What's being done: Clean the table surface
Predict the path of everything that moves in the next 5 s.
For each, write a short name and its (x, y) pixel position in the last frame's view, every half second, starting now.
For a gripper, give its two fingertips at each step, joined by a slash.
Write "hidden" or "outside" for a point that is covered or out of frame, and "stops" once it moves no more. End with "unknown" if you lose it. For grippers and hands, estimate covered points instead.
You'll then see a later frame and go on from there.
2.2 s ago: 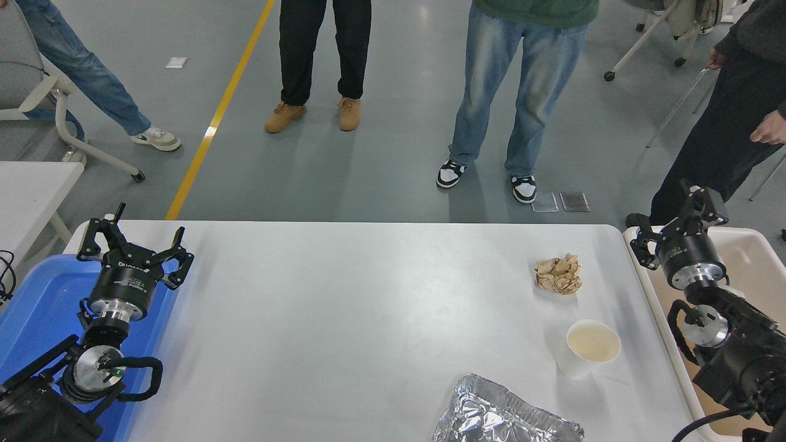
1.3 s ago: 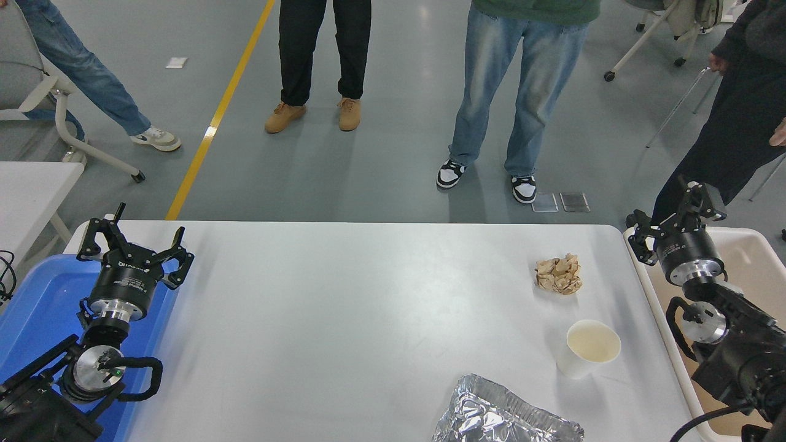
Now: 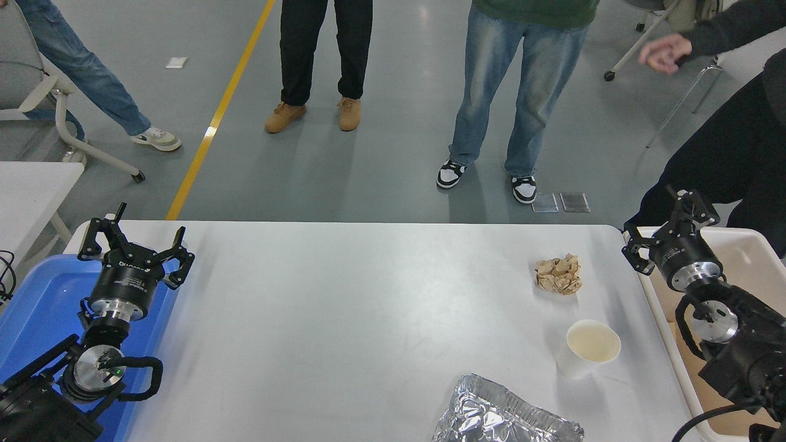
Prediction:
robot's right gripper: (671, 185)/(631, 219) (678, 176)/(638, 211) (668, 161)/(630, 201) (640, 149)/(616, 197) (610, 178)/(609, 227) (593, 236)/(620, 261) (595, 281)/(633, 285) (593, 319)/(633, 314) (600, 333)/(641, 329) (578, 339)/(618, 335) (580, 346)/(617, 342)

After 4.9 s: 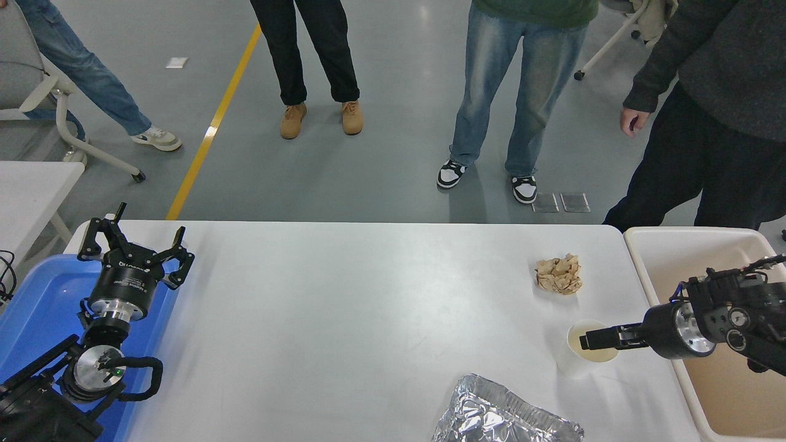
white paper cup: (588, 349) (588, 349) (587, 342) (593, 314) (624, 268) (675, 228) (727, 232) (753, 263) (750, 296) (758, 313) (734, 342)
robot's right gripper: (578, 344)/(617, 341) (592, 347)/(602, 346) (595, 336)/(595, 336) (599, 317)/(599, 317) (630, 268)/(630, 268) (688, 227)/(688, 227) (750, 227)/(750, 227) (773, 268)/(773, 268) (767, 302)/(767, 302) (775, 317)/(775, 317) (777, 329)/(777, 329)

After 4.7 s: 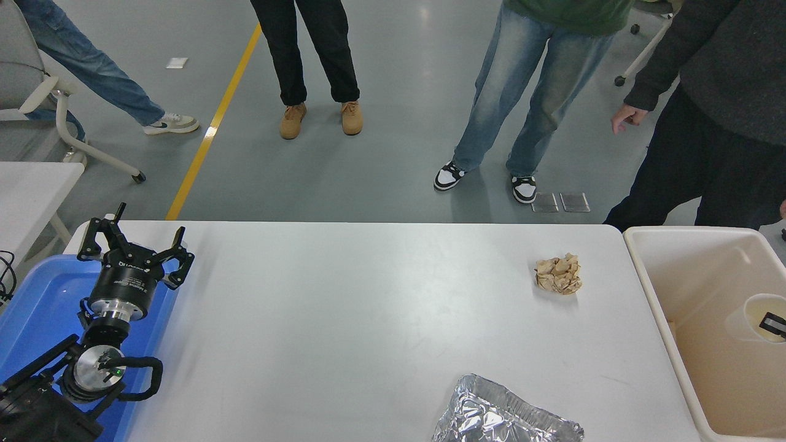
white paper cup: (759, 319) (716, 357) (691, 379) hidden hidden hidden hidden hidden hidden hidden hidden
robot's right gripper: (777, 326)/(777, 326) (759, 323)/outside (754, 305)/outside (776, 278)/outside outside (771, 192)/(767, 238) (748, 148)/(715, 196) (701, 165)/(653, 204) (675, 204)/(630, 235) (671, 205)/(628, 237) (675, 191)/(632, 224)

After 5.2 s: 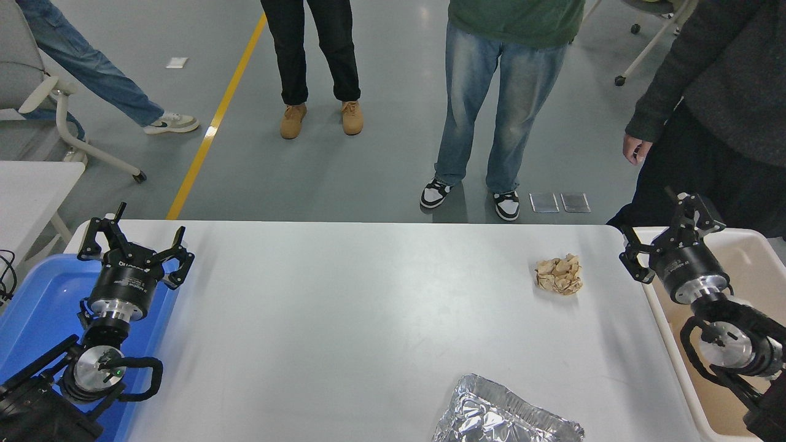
robot's right gripper: (669, 185)/(628, 221) (609, 192)/(590, 237) (549, 227)/(558, 267) (503, 291)/(534, 309) (508, 355)/(541, 338) (512, 401)/(537, 366) (505, 420)/(525, 379) (515, 432)/(531, 390) (521, 432)/(534, 395) (516, 425)/(521, 410) (518, 414)/(518, 414)

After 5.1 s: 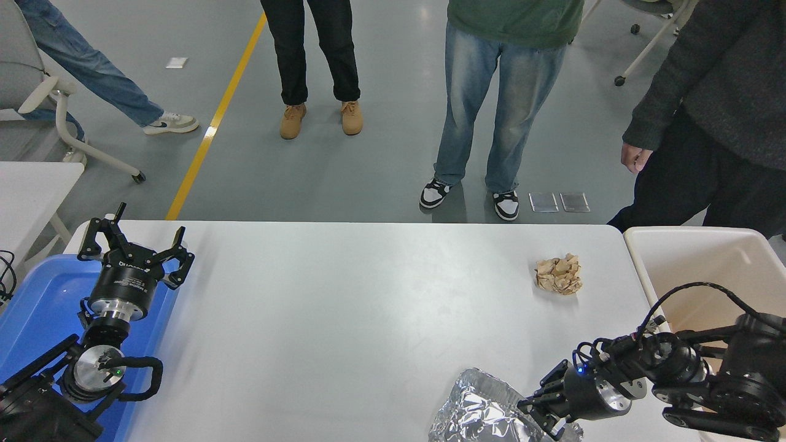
aluminum foil tray: (500, 416) (508, 406) (531, 383) (569, 347) (613, 302) (665, 262) (702, 250) (719, 272) (736, 298) (745, 314) (744, 318)
robot's right gripper: (518, 415)/(518, 415) (522, 401)/(522, 401) (547, 363)/(547, 363) (590, 329)/(590, 329) (630, 291)/(630, 291) (693, 252)/(693, 252) (730, 256)/(730, 256) (756, 281)/(756, 281) (769, 309)/(769, 309) (783, 327)/(783, 327) (779, 330)/(779, 330)

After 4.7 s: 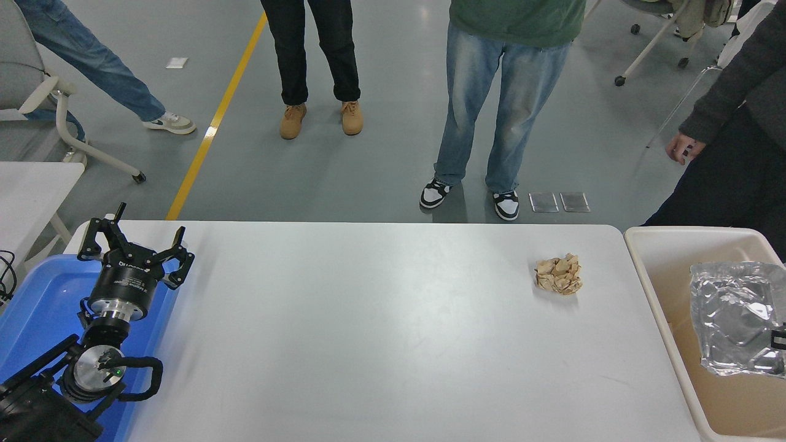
robot's right gripper: (782, 329)/(782, 329) (780, 329)/(780, 329) (758, 326)/outside (758, 315)/outside (762, 291)/outside (763, 237)/outside (763, 156)/(744, 201) (695, 160)/(653, 198) (665, 171)/(620, 204) (638, 183)/(604, 222) (579, 207)/(585, 248)

